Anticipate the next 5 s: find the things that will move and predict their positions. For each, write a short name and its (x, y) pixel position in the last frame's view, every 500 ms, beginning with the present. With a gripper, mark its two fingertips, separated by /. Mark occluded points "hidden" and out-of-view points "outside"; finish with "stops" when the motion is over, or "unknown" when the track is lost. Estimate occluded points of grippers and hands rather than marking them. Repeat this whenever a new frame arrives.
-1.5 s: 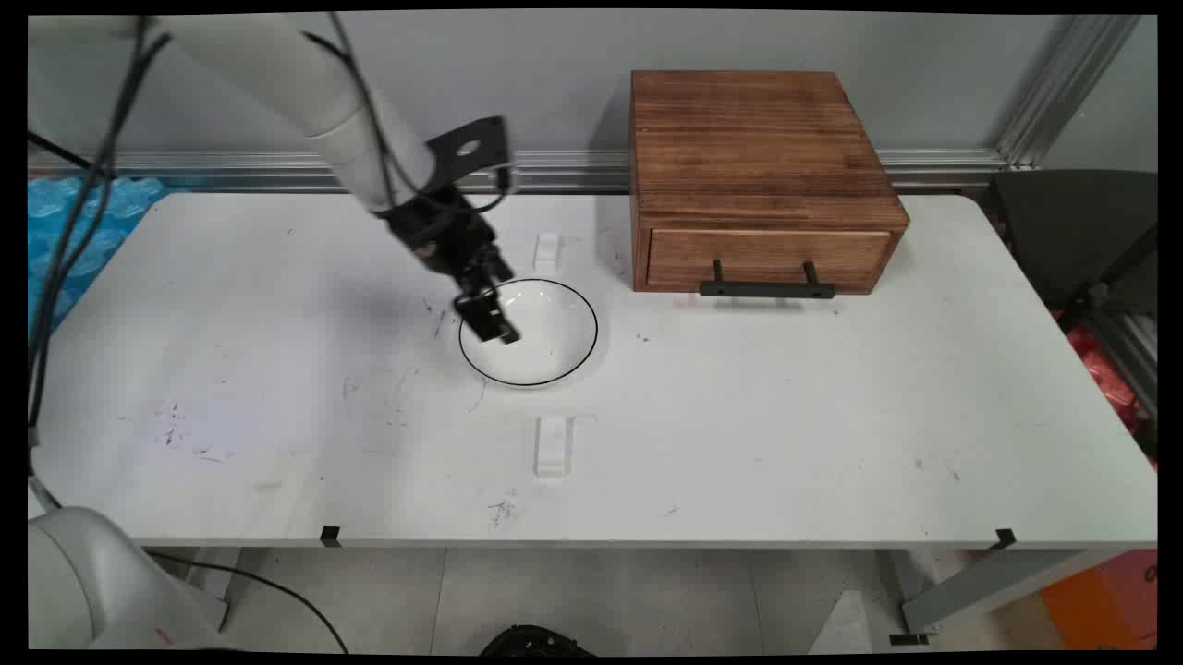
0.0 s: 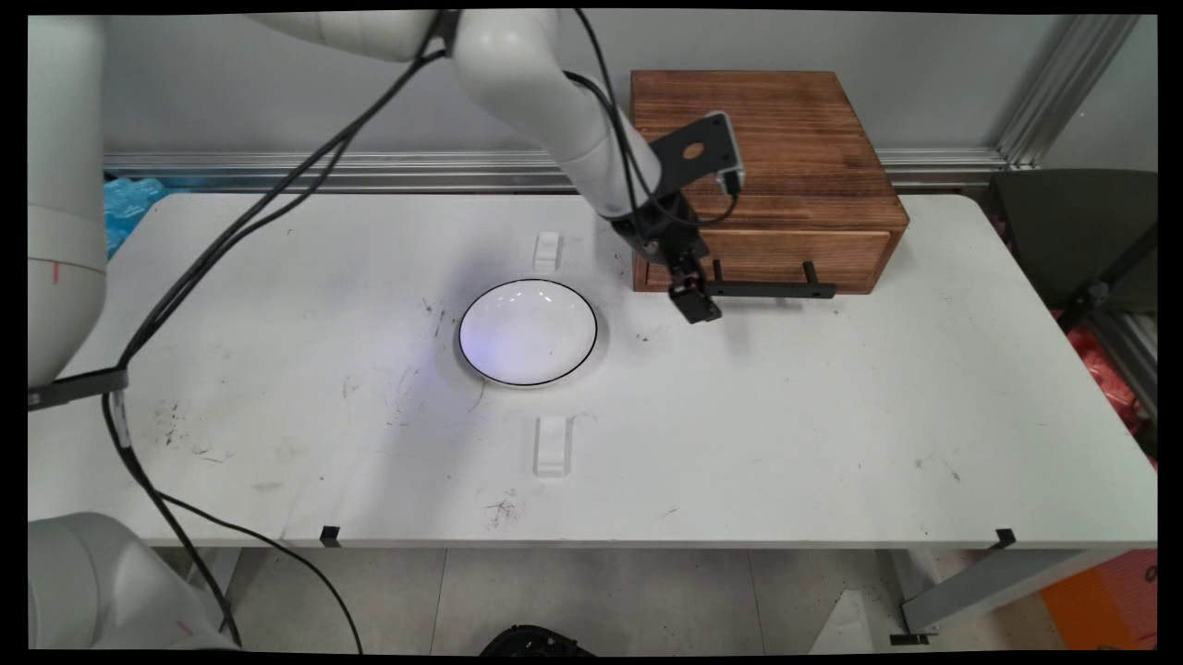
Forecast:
wooden drawer with black handle: (765, 262) (765, 262) (765, 262) (767, 264) (768, 268) (772, 276) (776, 283) (781, 298) (787, 311) (790, 321) (794, 331)
metal fork: hidden hidden hidden hidden hidden hidden hidden (734, 229) (742, 247) (749, 261) (755, 274)
metal knife: hidden hidden hidden hidden hidden hidden (771, 260) (776, 283) (783, 302) (787, 319) (792, 334)
white cutlery rest: hidden hidden hidden hidden hidden hidden hidden (778, 244) (783, 260) (787, 275) (792, 290)
robot gripper: (710, 318)/(699, 259) (750, 318)/(739, 259) (765, 336)/(751, 275) (764, 347)/(749, 286) (763, 360)/(749, 298) (767, 378)/(752, 314) (772, 398)/(756, 332) (774, 435)/(758, 364) (784, 465)/(766, 390) (792, 491)/(773, 413) (801, 518)/(780, 435)

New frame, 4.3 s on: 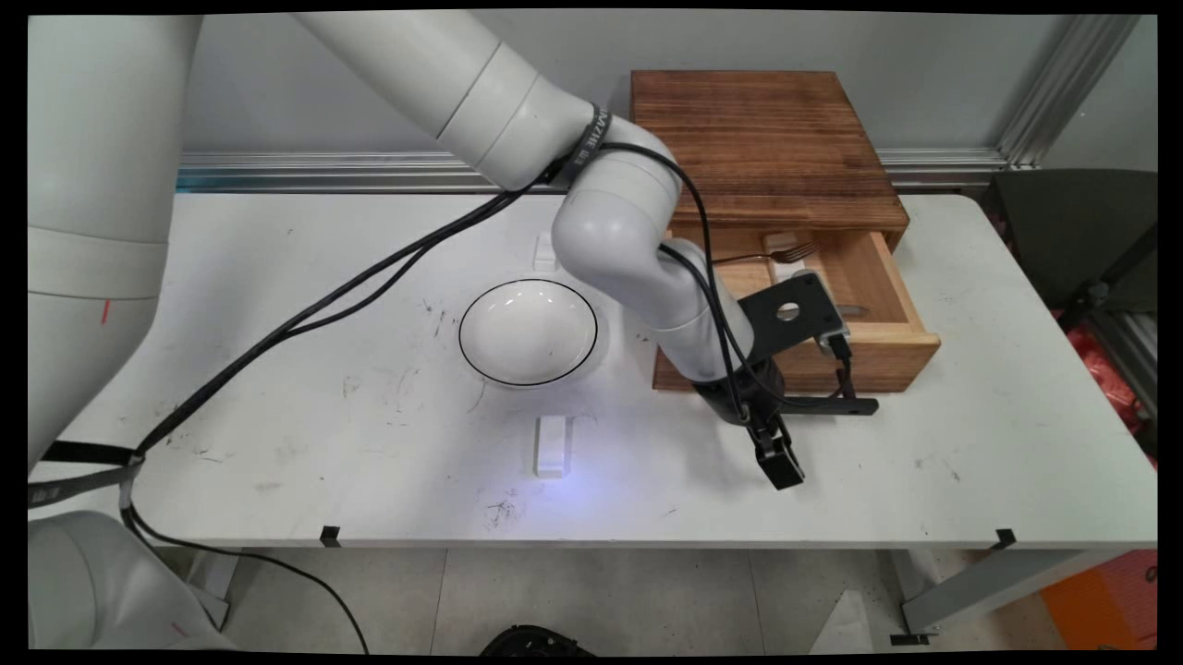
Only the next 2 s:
wooden drawer with black handle: (789, 318) (793, 328) (796, 337) (800, 346) (802, 353)
metal fork: (747, 257) (754, 271) (757, 282) (761, 293) (763, 301)
metal knife: (786, 314) (791, 330) (795, 343) (799, 356) (802, 366)
white cutlery rest: (786, 270) (791, 285) (794, 297) (798, 309) (800, 318)
robot gripper: (789, 482)/(771, 405) (798, 510)/(778, 429) (806, 532)/(785, 448) (813, 555)/(792, 467) (819, 571)/(797, 480)

